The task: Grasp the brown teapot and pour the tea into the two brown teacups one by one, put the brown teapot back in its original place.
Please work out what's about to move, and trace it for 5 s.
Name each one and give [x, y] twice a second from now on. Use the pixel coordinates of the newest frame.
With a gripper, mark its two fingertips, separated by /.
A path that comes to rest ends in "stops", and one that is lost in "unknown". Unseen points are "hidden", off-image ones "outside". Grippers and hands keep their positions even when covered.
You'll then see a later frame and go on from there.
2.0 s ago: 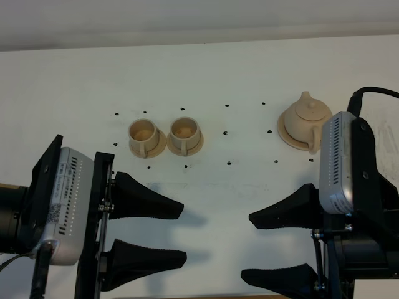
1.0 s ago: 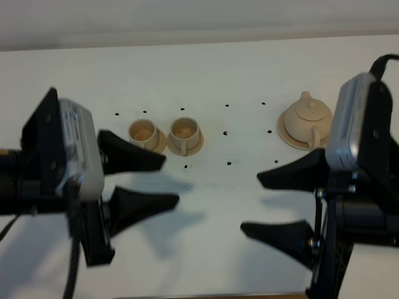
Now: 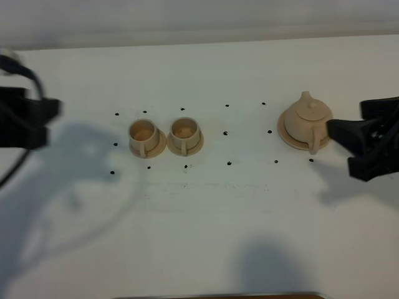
right gripper: [361, 105]/[328, 126] [371, 109]/[340, 124] [380, 113]/[352, 123] [377, 111]/[350, 120] [370, 109]/[347, 118] [359, 112]/[339, 122] [348, 115]/[330, 126] [341, 118]/[325, 128] [332, 124]/[316, 128] [333, 114]/[316, 116] [328, 117]/[311, 119]

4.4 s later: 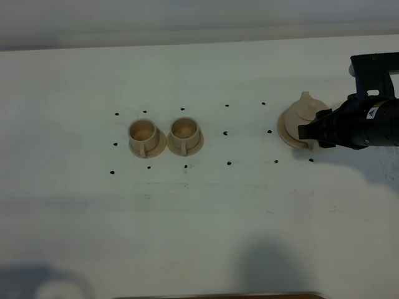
right gripper: [334, 113]/[317, 115] [329, 116]/[312, 118] [325, 120]/[307, 121] [321, 121]/[304, 122] [324, 120]/[308, 120] [325, 122]/[310, 121] [325, 125]/[309, 125] stops

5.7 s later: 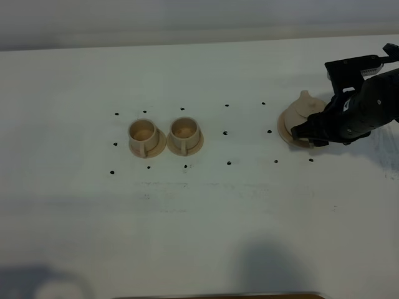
brown teapot: [309, 120] [309, 118] [309, 115] [309, 108] [303, 107] [280, 114] [250, 124] [236, 124] [229, 121] [222, 124] [218, 130]
right gripper: [322, 123]/[310, 121] [322, 126]/[314, 125] [322, 125]/[317, 125] [323, 119]/[318, 120] [319, 118]/[314, 119] [299, 125]/[295, 127] [273, 133]/[269, 136] [260, 133]/[256, 137] [254, 130]/[250, 133] [247, 130]/[244, 134] [244, 133]/[241, 137]

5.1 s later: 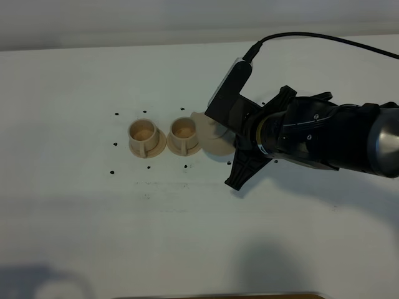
brown teapot: [218, 131] [221, 130] [219, 127] [217, 124] [215, 121] [215, 123] [215, 124] [216, 124] [216, 122] [214, 118] [212, 118]
right gripper: [244, 133]/[241, 138] [247, 131]/[244, 135] [245, 127]/[243, 132] [244, 124]/[241, 128] [242, 120]/[240, 125] [242, 122]/[240, 127] [242, 122]/[241, 127] [243, 121]/[242, 126] [243, 120]/[242, 125] [241, 115]/[240, 120] [239, 115]/[239, 120]

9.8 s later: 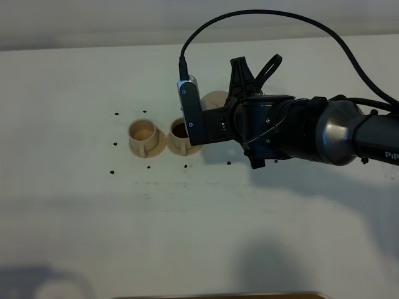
brown teapot: [214, 115] [214, 115] [214, 114] [212, 115] [195, 104] [189, 102] [204, 122] [208, 138] [214, 147] [218, 152] [206, 144]
right gripper: [239, 109]/[241, 114] [239, 109]/[241, 114] [239, 109]/[240, 114] [238, 111]/[238, 116] [223, 101]/[223, 106] [217, 102]/[215, 107] [229, 126]/[226, 130] [232, 145]/[228, 148] [238, 153]/[234, 157] [243, 158]/[239, 161] [232, 151]/[229, 155]

